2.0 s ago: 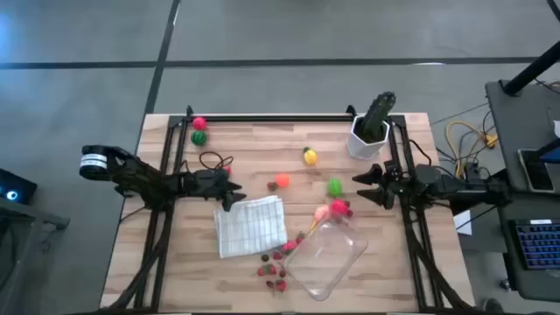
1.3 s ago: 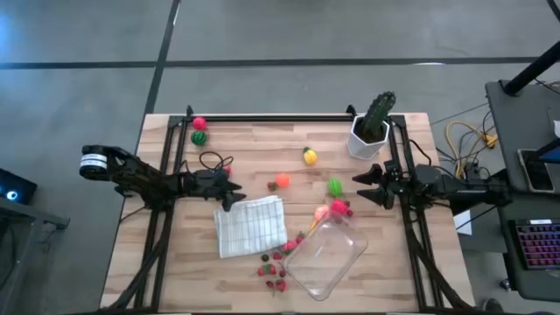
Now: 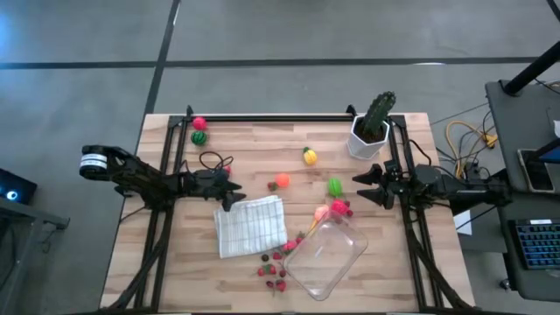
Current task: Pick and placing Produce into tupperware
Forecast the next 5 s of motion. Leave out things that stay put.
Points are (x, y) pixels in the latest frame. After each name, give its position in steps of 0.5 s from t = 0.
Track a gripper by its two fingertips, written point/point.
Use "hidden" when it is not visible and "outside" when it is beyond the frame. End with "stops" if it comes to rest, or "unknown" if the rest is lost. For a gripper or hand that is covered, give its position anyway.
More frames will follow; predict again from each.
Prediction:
robot's left gripper: (241, 188)/(245, 196) (241, 188)/(245, 196) (241, 188)/(245, 196) (241, 188)/(245, 196) (241, 188)/(245, 196) (241, 188)/(245, 196) (241, 188)/(245, 196) (241, 184)/(246, 191) (258, 177)/(256, 185) (252, 164)/(257, 176) (261, 151)/(270, 158)
robot's right gripper: (356, 191)/(353, 179) (356, 191)/(353, 179) (356, 191)/(353, 179) (356, 191)/(353, 179) (356, 191)/(353, 179) (359, 164)/(361, 155) (362, 160)/(364, 149) (360, 186)/(358, 164) (354, 187)/(353, 165) (354, 182)/(354, 158) (353, 182)/(349, 161)

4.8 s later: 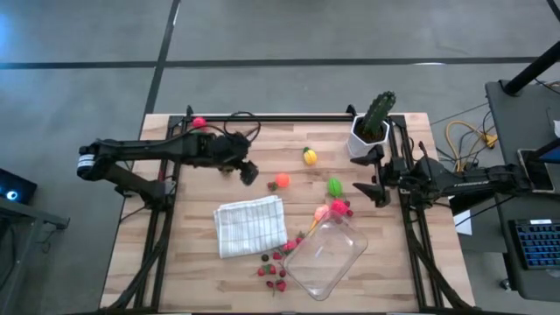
robot's left gripper: (247, 157)/(257, 166) (266, 149)/(275, 156) (225, 141)/(239, 146) (196, 125)/(211, 129) (205, 137)/(219, 140) (189, 124)/(203, 125) (190, 120)/(203, 122) (194, 122)/(205, 126) (193, 117)/(205, 121) (194, 125)/(206, 127) (195, 123)/(207, 125)
robot's right gripper: (352, 182)/(350, 161) (353, 182)/(349, 162) (353, 181)/(348, 163) (355, 178)/(347, 165) (355, 176)/(347, 167) (355, 177)/(346, 167) (355, 177)/(346, 167) (355, 176)/(346, 167) (354, 168)/(347, 161) stops

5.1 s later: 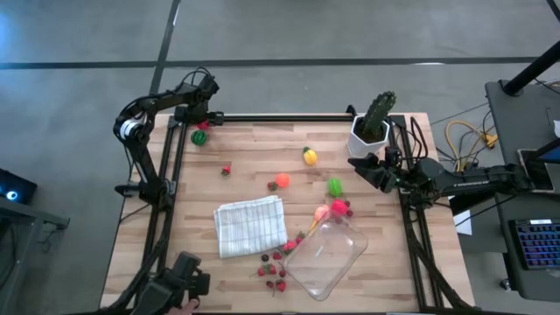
red round toy fruit: (202, 123) (203, 123) (206, 120) (223, 121) (269, 148) (299, 200) (310, 236) (311, 257) (312, 266) stops
robot's left gripper: (195, 124)/(207, 125) (194, 124)/(206, 126) (195, 124)/(206, 126) (218, 117)/(228, 120) (275, 148)/(279, 159) (306, 197)/(308, 211) (312, 234)/(312, 247) (311, 247)/(314, 261) (291, 233)/(298, 250) (214, 169)/(230, 175) (202, 165)/(218, 167)
robot's right gripper: (354, 169)/(348, 160) (354, 169)/(348, 160) (354, 169)/(348, 160) (354, 169)/(348, 160) (354, 170)/(347, 162) (373, 198)/(354, 185) (388, 211)/(364, 195) (379, 231)/(355, 215) (367, 232)/(346, 217) (362, 226)/(343, 210) (361, 221)/(342, 211)

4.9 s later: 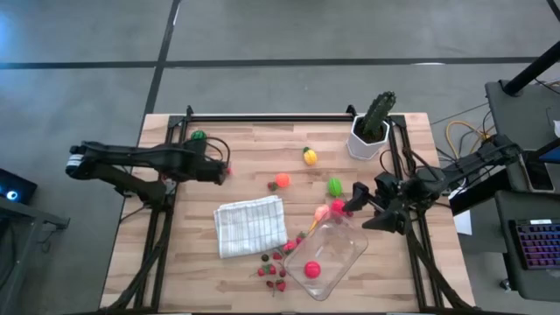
light green toy starfruit: (334, 187) (334, 187) (334, 187) (334, 187) (334, 187) (334, 187) (334, 187) (334, 187) (331, 188) hidden (331, 256)
robot's left gripper: (197, 163)/(213, 165) (226, 163)/(240, 167) (230, 166)/(244, 172) (226, 158)/(241, 163) (219, 148)/(233, 155) (218, 146)/(231, 156) (219, 147)/(232, 156) (219, 147)/(232, 156) (219, 147)/(232, 157) (220, 148)/(232, 158) (219, 151)/(231, 162)
robot's right gripper: (360, 224)/(342, 210) (366, 208)/(345, 197) (323, 200)/(325, 186) (328, 178)/(345, 170) (325, 183)/(343, 180) (326, 187)/(344, 184) (326, 187)/(342, 185) (329, 188)/(340, 187) (322, 184)/(333, 182) (323, 234)/(332, 227) (324, 255)/(339, 244)

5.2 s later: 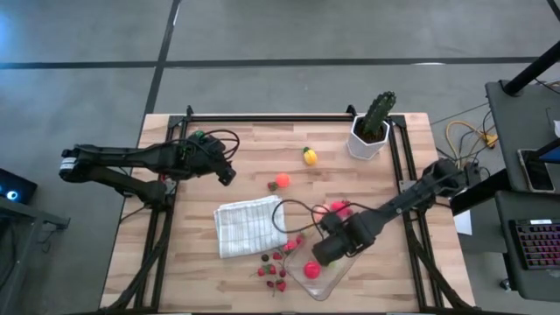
dark green toy watermelon: (199, 138) (199, 138) (199, 138) (200, 138) (200, 137) (200, 137) (200, 137) (201, 145) (202, 155) (201, 173) (201, 186)
robot's left gripper: (218, 149)/(230, 160) (195, 134)/(209, 141) (192, 133)/(206, 137) (193, 135)/(207, 139) (192, 135)/(206, 139) (191, 137)/(206, 140) (188, 133)/(202, 136) (198, 135)/(212, 138) (194, 144)/(213, 147) (194, 160)/(213, 166) (191, 176)/(210, 182)
robot's right gripper: (325, 249)/(343, 238) (322, 234)/(340, 224) (323, 233)/(340, 222) (322, 233)/(340, 222) (322, 233)/(340, 222) (325, 232)/(342, 221) (329, 231)/(346, 219) (332, 229)/(349, 217) stops

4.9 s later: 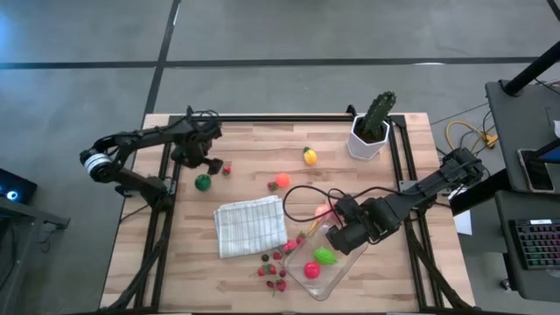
dark green toy watermelon: (203, 183) (195, 197) (195, 214) (195, 232) (199, 244) (202, 253) hidden hidden hidden (229, 249) (276, 249)
robot's left gripper: (192, 170)/(210, 176) (188, 188)/(207, 194) (190, 199)/(208, 208) (191, 208)/(199, 225) (193, 224)/(198, 244) (197, 241)/(196, 265) (208, 248)/(209, 272) (211, 252)/(213, 271) (211, 253)/(212, 270) (222, 244)/(225, 261) (292, 232)/(290, 251)
robot's right gripper: (334, 230)/(351, 217) (334, 230)/(351, 217) (334, 231)/(350, 217) (334, 231)/(350, 216) (334, 231)/(350, 216) (337, 235)/(350, 217) (338, 235)/(349, 215) (339, 236)/(349, 216) (339, 237)/(349, 217) (339, 240)/(349, 219) (353, 237)/(361, 213)

